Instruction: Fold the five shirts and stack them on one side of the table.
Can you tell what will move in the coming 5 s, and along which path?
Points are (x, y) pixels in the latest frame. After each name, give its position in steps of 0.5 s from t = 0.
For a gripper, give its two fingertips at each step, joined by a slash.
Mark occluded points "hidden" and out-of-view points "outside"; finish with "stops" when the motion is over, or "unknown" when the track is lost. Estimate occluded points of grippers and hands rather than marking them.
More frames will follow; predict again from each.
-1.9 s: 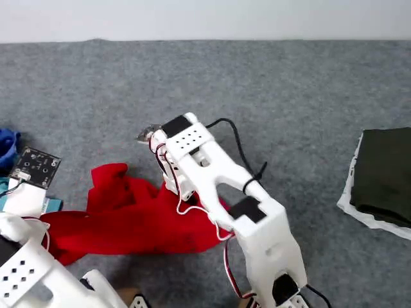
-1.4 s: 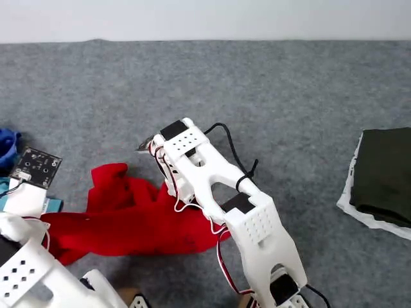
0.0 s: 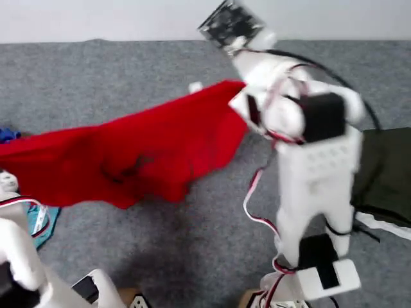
red t-shirt: (132, 153) (189, 124) (183, 140) (172, 139) (168, 178) (182, 189) (189, 170) (185, 138) (182, 130) (181, 166) (186, 172)
left gripper: (0, 151)/(0, 151) (0, 99)/(0, 101) (0, 99)/(0, 103) (0, 86)/(0, 89) (0, 112)/(0, 115) (5, 92)/(11, 96) (53, 65)/(59, 68) (68, 28)/(75, 31) (78, 36)/(85, 39) (101, 138)/(107, 139) (118, 204)/(124, 204)
right gripper: (250, 89)/(257, 85) (329, 42)/(339, 37) (387, 74)/(399, 71) (381, 90)/(398, 87) (360, 139)/(378, 133) (326, 134)/(336, 130) (304, 98)/(311, 95) (290, 66)/(298, 62) (294, 69)/(301, 65) (297, 135)/(304, 133) (299, 165)/(306, 163)

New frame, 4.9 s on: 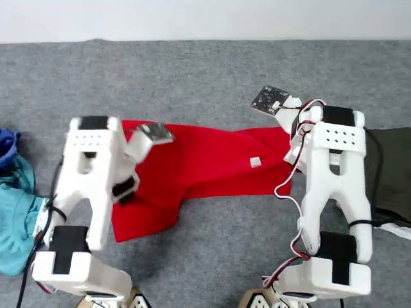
left gripper: (119, 201)/(125, 202) (117, 212)/(124, 213) (112, 204)/(122, 204) (107, 181)/(121, 180) (102, 159)/(119, 157) (119, 156)/(133, 154) (110, 156)/(121, 155) (106, 138)/(117, 137) (85, 148)/(96, 147) (68, 161)/(79, 159) (57, 178)/(67, 176)
right gripper: (299, 164)/(306, 162) (299, 168)/(307, 166) (295, 165)/(304, 162) (289, 157)/(299, 153) (283, 149)/(295, 145) (277, 146)/(288, 142) (286, 144)/(294, 141) (291, 138)/(302, 135) (282, 148)/(297, 146) (280, 157)/(299, 157) (290, 166)/(312, 166)

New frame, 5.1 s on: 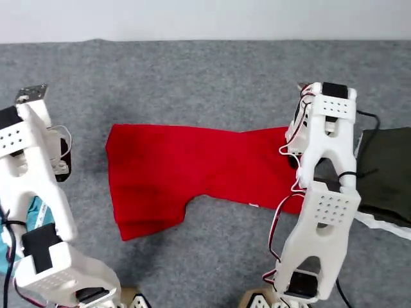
red t-shirt: (193, 174) (193, 174) (193, 171) (191, 168) (189, 167) (191, 166) (195, 166) stops
left gripper: (55, 181)/(64, 180) (55, 181)/(64, 180) (55, 181)/(64, 180) (55, 181)/(64, 180) (55, 181)/(64, 180) (55, 181)/(64, 180) (56, 183)/(65, 182) (59, 188)/(67, 187) (60, 193)/(69, 191) (62, 191)/(71, 190) (76, 188)/(85, 188)
right gripper: (292, 167)/(315, 168) (290, 175)/(311, 175) (294, 157)/(303, 157) (283, 140)/(290, 140) (277, 132)/(284, 132) (282, 129)/(289, 129) (296, 144)/(306, 144) (294, 163)/(313, 163) (293, 180)/(317, 181) (290, 188)/(312, 189) (292, 189)/(307, 189)

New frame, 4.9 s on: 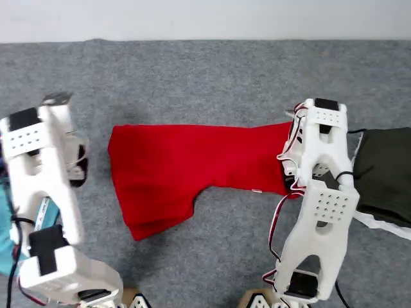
red t-shirt: (196, 168) (196, 168) (196, 169) (196, 169) (196, 169) (196, 169) (196, 169) (196, 169) (196, 169) (203, 162) (202, 164)
left gripper: (71, 187)/(80, 185) (97, 195)/(107, 197) (123, 204)/(134, 209) (130, 207)/(141, 213) (132, 209)/(143, 215) (126, 205)/(137, 211) (128, 213)/(139, 220) (128, 213)/(140, 222) (130, 216)/(135, 220) (124, 192)/(129, 194) (132, 198)/(137, 199)
right gripper: (291, 189)/(307, 189) (295, 189)/(307, 190) (298, 189)/(306, 190) (299, 189)/(306, 190) (299, 189)/(306, 190) (299, 189)/(306, 190) (299, 189)/(306, 190) (299, 189)/(306, 190) (299, 189)/(306, 190) (308, 165)/(315, 166) (311, 156)/(319, 157)

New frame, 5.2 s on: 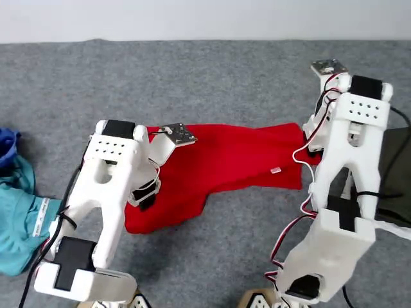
left gripper: (138, 207)/(143, 209) (141, 219)/(152, 230) (143, 215)/(148, 218) (144, 198)/(150, 200) (145, 208)/(150, 210) (146, 219)/(154, 224) (144, 224)/(155, 234) (144, 224)/(152, 230) (145, 221)/(150, 224) stops

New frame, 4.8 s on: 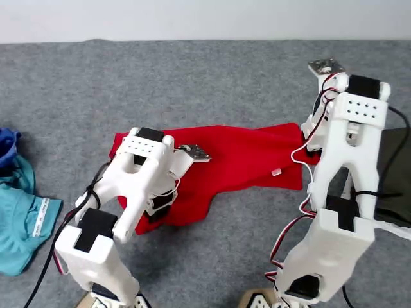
red t-shirt: (198, 169) (198, 169) (198, 170) (198, 168) (199, 156) (200, 145) (197, 114) (299, 174) (329, 197) (285, 163) (239, 164)
left gripper: (146, 219)/(151, 223) (146, 220)/(151, 223) (145, 220)/(150, 223) (141, 208)/(146, 212) (118, 150)/(124, 153) (96, 91)/(102, 94) (25, 29)/(35, 34) (2, 121)/(4, 125) (0, 61)/(1, 64) (35, 65)/(41, 67) (57, 89)/(64, 90)
right gripper: (310, 156)/(317, 157) (310, 156)/(317, 157) (310, 156)/(317, 157) (313, 150)/(320, 151) (325, 122)/(333, 122) (338, 93)/(346, 93) (372, 57)/(382, 56) (392, 98)/(402, 97) (377, 116)/(387, 113) (322, 65)/(335, 54) (278, 56)/(287, 49)

